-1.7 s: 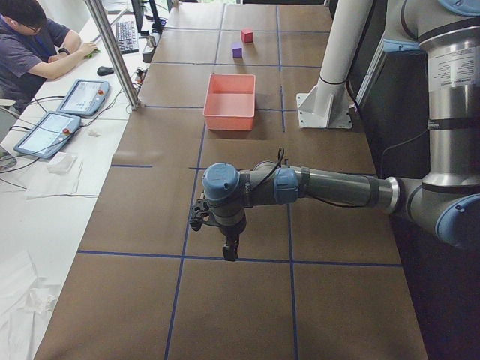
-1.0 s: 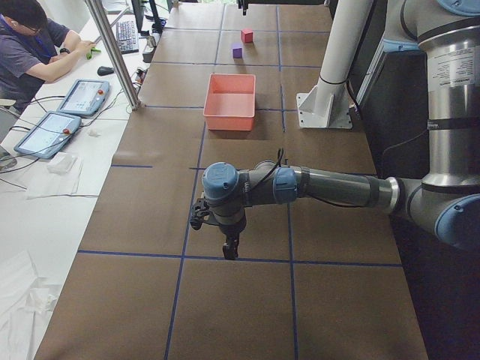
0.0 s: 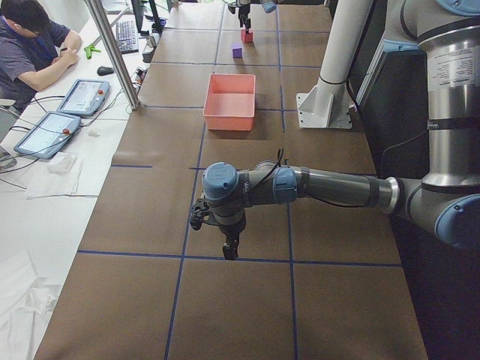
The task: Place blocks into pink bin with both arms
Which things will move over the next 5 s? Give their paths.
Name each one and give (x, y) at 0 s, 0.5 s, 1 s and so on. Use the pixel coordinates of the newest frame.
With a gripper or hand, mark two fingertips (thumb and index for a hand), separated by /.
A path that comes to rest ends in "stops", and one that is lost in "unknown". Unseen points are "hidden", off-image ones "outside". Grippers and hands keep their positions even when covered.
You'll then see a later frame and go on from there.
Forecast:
red block: (247, 35) (246, 35) (245, 37) (239, 44) (236, 54) (238, 70) (238, 79) (236, 86) (235, 92) stops
robot's left gripper: (235, 256)/(241, 229) (236, 256)/(241, 230) (237, 257)/(243, 230) (237, 256)/(242, 229) (236, 254)/(242, 228) (237, 253)/(243, 227) (215, 239)/(225, 215) (197, 228)/(207, 205) (210, 216)/(214, 195) (215, 214)/(216, 194) (217, 213)/(218, 193)
robot's right gripper: (248, 34)/(243, 29) (250, 39)/(245, 33) (248, 39)/(245, 35) (239, 42)/(237, 38) (236, 61)/(237, 56) (239, 77)/(240, 71) (235, 76)/(237, 66) (224, 57)/(224, 49) (221, 35)/(217, 27) (226, 22)/(221, 15) (228, 21)/(223, 14)

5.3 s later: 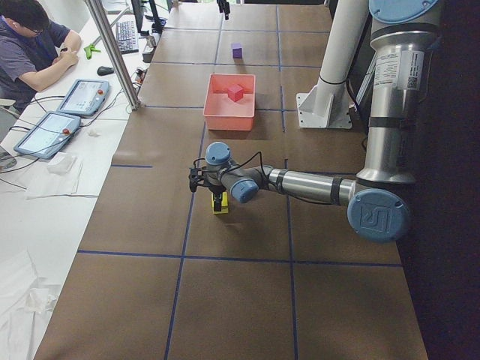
yellow block: (220, 202) (218, 195) (216, 187) (217, 174) (223, 148) (228, 123) (231, 108) (230, 104) stops
human hand on the left: (72, 50)/(77, 53) (73, 49)/(78, 52) (74, 48)/(79, 51) (71, 43)/(76, 45) (57, 32)/(61, 30) (42, 21)/(46, 15) (34, 23)/(34, 19) (31, 35)/(27, 35) stops
human hand on the right: (55, 59)/(53, 64) (48, 41)/(45, 42) (42, 22)/(38, 20) (37, 8)/(32, 4) outside outside outside (37, 33)/(32, 33) stops
robot's left gripper: (218, 210)/(219, 191) (221, 214)/(221, 196) (222, 211)/(222, 199) (214, 179)/(216, 168) (210, 132)/(212, 122) (228, 109)/(228, 100) (233, 110)/(233, 97) (233, 110)/(233, 97) (233, 111)/(233, 98) (233, 111)/(233, 98) (234, 113)/(236, 100)
robot's right gripper: (228, 21)/(223, 14) (228, 21)/(223, 14) (228, 21)/(223, 14) (228, 21)/(223, 14) (228, 21)/(223, 14) (229, 22)/(224, 15) (231, 35)/(227, 28) (237, 47)/(235, 39) (240, 54)/(238, 46) (240, 56)/(238, 50) (236, 52)/(235, 47)

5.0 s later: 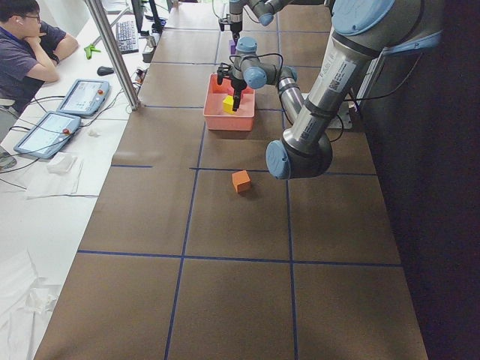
purple block: (235, 47) (231, 48) (227, 48) (234, 68) (241, 89) (245, 98) stops
robot's left gripper: (234, 113)/(236, 100) (226, 127)/(233, 114) (217, 149)/(228, 135) (216, 158)/(228, 144) (218, 159)/(231, 145) (221, 165)/(232, 150) (226, 177)/(232, 159) (237, 180)/(235, 163) (240, 187)/(238, 171) (244, 193)/(242, 177) (245, 195)/(244, 182)
robot's right gripper: (237, 52)/(235, 47) (228, 52)/(228, 47) (235, 64)/(236, 59) (249, 82)/(252, 76) (249, 86)/(254, 77) (244, 82)/(249, 73) (234, 64)/(237, 55) (230, 48)/(229, 40) stops

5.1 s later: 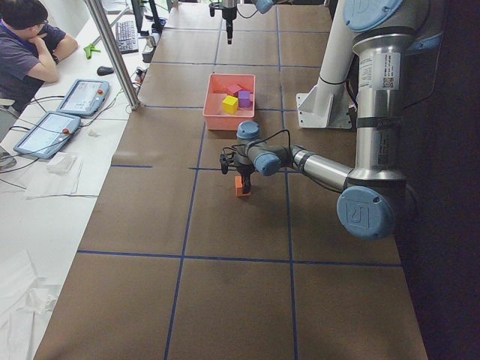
orange block: (242, 186) (239, 155) (236, 127) (235, 108) (235, 107) (235, 115) stops
robot's left gripper: (246, 193)/(244, 181) (245, 169)/(244, 159) (236, 130)/(236, 121) (237, 105)/(236, 97) (236, 106)/(236, 94) (223, 127)/(229, 114) (202, 167)/(215, 151) (200, 230)/(212, 207) (213, 259)/(222, 233) (222, 266)/(230, 239) (226, 267)/(233, 240)
robot's right gripper: (230, 45)/(230, 36) (231, 44)/(230, 36) (232, 37)/(229, 29) (233, 30)/(229, 22) (233, 29)/(230, 22) (235, 20)/(231, 13) (243, 6)/outside outside stops

